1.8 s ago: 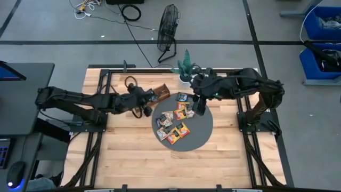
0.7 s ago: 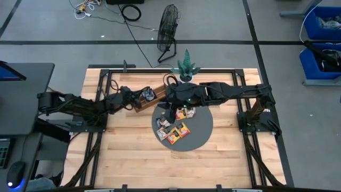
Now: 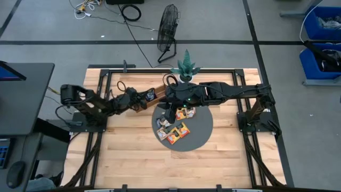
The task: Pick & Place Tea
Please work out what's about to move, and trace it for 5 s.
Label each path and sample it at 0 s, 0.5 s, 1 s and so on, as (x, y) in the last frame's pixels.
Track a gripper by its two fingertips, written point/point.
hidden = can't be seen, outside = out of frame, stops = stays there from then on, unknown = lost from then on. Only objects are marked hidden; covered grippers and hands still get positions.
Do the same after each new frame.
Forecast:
robot's left gripper: (148, 92)/(148, 92) (150, 92)/(151, 93) (146, 85)/(150, 88) (143, 82)/(146, 86) (150, 96)/(151, 101) (150, 106)/(151, 110) stops
robot's right gripper: (157, 105)/(159, 100) (158, 107)/(160, 102) (160, 108)/(162, 103) (184, 111)/(187, 107) (193, 114)/(196, 112) (193, 113)/(199, 109) (191, 109)/(196, 106) (189, 108)/(194, 106) (189, 110)/(194, 107) (191, 108)/(192, 108) (190, 108)/(190, 108)

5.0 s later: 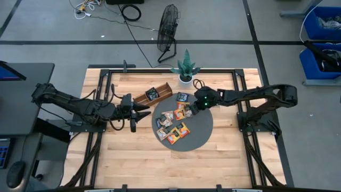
beige tea packet: (188, 111) (184, 111) (180, 116) (176, 121) (172, 125) (170, 126) (163, 118) (148, 98) (143, 98) (141, 98) (141, 99)
robot's left gripper: (150, 107)/(151, 112) (152, 104)/(153, 108) (160, 108)/(161, 112) (166, 116)/(167, 122) (167, 119)/(168, 125) (167, 121)/(167, 123) (162, 119)/(162, 119) (145, 95)/(145, 95) (139, 94)/(140, 94) (138, 96)/(139, 96) (138, 96)/(138, 97)
robot's right gripper: (190, 108)/(190, 108) (187, 107)/(187, 107) (178, 113)/(178, 113) (173, 119)/(173, 119) (172, 120)/(172, 120) (172, 120)/(172, 120) (174, 123)/(174, 120) (173, 121)/(174, 117) (172, 119)/(173, 115) stops

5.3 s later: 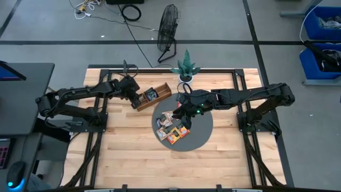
beige tea packet: (165, 122) (165, 122) (165, 122) (165, 122) (165, 122) (165, 122) (166, 122) (167, 121) (168, 121) (153, 106) (140, 99)
robot's left gripper: (138, 95)/(139, 97) (141, 88)/(143, 91) (148, 96)/(151, 101) (155, 106)/(159, 110) (157, 113)/(162, 117) (160, 119)/(165, 122) (160, 120)/(165, 123) (161, 120)/(164, 122) (163, 120)/(163, 120) (150, 106)/(150, 106) (136, 99)/(136, 99)
robot's right gripper: (172, 117)/(173, 113) (172, 117)/(173, 113) (173, 119)/(174, 115) (175, 125)/(175, 121) stops

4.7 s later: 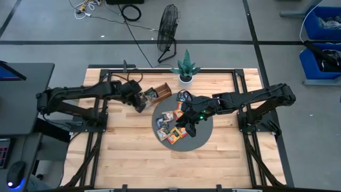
robot's left gripper: (141, 102)/(141, 102) (134, 97)/(134, 97) (135, 97)/(135, 97) (136, 97)/(136, 97) (136, 98)/(136, 98) (136, 98)/(136, 98) (136, 98)/(137, 99) (135, 96)/(138, 99) (141, 101)/(144, 104) (147, 111)/(150, 114) (147, 115)/(149, 118)
robot's right gripper: (176, 126)/(176, 122) (175, 126)/(176, 122) (175, 126)/(176, 122) (175, 126)/(176, 122) (175, 126)/(176, 122) (175, 126)/(176, 122) (175, 126)/(176, 122) (176, 126)/(176, 122) (176, 126)/(177, 122) (173, 133)/(174, 130) (166, 134)/(171, 129)

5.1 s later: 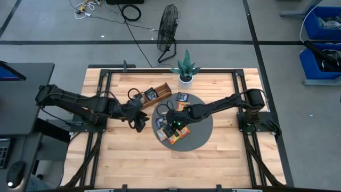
beige tea packet: (163, 133) (163, 133) (164, 135) (164, 135) (163, 135) (163, 135) (163, 134) (163, 131) (164, 128) stops
robot's left gripper: (147, 116)/(149, 119) (147, 119)/(148, 124) (147, 119)/(149, 123) (147, 117)/(149, 122) (147, 117)/(149, 122) (147, 117)/(149, 122) (147, 117)/(149, 122) (148, 117)/(150, 122) (157, 115)/(157, 119) (164, 118)/(163, 124) (168, 120)/(168, 126)
robot's right gripper: (166, 132)/(172, 128) (165, 133)/(171, 130) (164, 133)/(170, 130) (166, 139)/(172, 136) (163, 138)/(170, 136) (165, 137)/(170, 136) (167, 135)/(167, 135) (168, 130)/(168, 130) stops

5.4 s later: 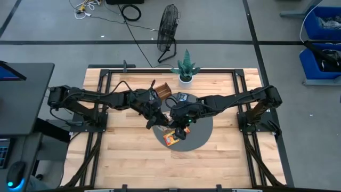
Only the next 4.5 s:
beige tea packet: (165, 125) (167, 118) (160, 103) (155, 97) (155, 98) (156, 100) (157, 102) (161, 110) (163, 117) (163, 119)
robot's left gripper: (168, 121)/(168, 125) (169, 116)/(169, 116) (160, 96)/(160, 96) (153, 91)/(153, 91) (153, 88)/(153, 89) (154, 88)/(154, 88) (152, 87)/(152, 90) (152, 101)/(151, 108) (156, 111)/(154, 117) (159, 116)/(157, 120)
robot's right gripper: (170, 127)/(170, 127) (171, 127)/(172, 125) (168, 111)/(171, 106) (160, 102)/(163, 94) (158, 101)/(159, 95) (159, 98)/(159, 98) (161, 101)/(161, 101) (165, 112)/(165, 112) (165, 120)/(165, 120) (166, 121)/(166, 121)

